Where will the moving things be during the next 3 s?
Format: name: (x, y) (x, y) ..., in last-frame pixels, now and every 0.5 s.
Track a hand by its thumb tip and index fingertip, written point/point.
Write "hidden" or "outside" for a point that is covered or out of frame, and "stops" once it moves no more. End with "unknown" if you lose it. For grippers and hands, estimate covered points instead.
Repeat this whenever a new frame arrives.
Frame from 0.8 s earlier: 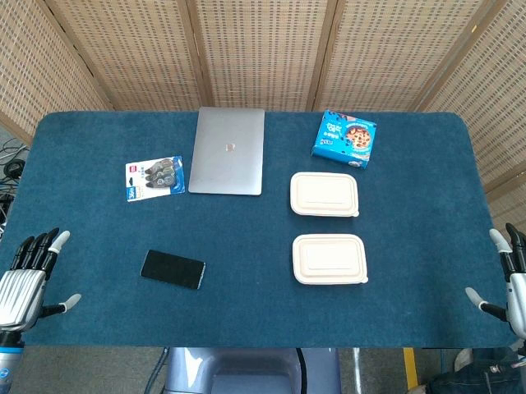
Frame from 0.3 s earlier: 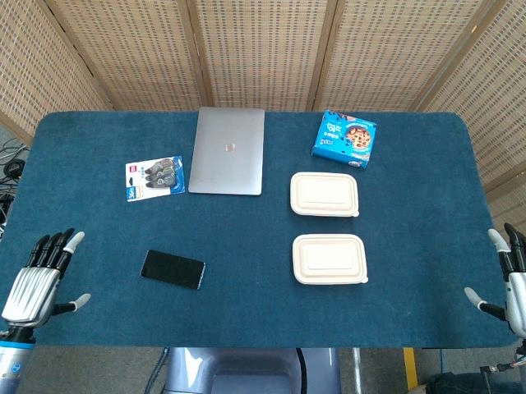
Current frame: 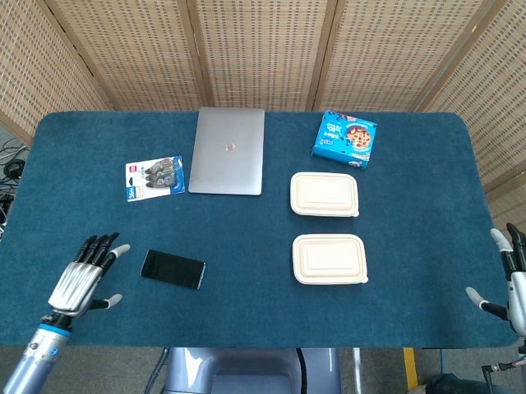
black smartphone with light blue back: (173, 269) (173, 269) (173, 269) (173, 269) (175, 261) (182, 243) (196, 225)
left robot hand: (120, 296)/(128, 246) (153, 289)/(164, 252) (168, 287)/(179, 255) (169, 286)/(180, 257) (170, 273)/(181, 253) (176, 250)/(189, 226) (186, 226)/(199, 182)

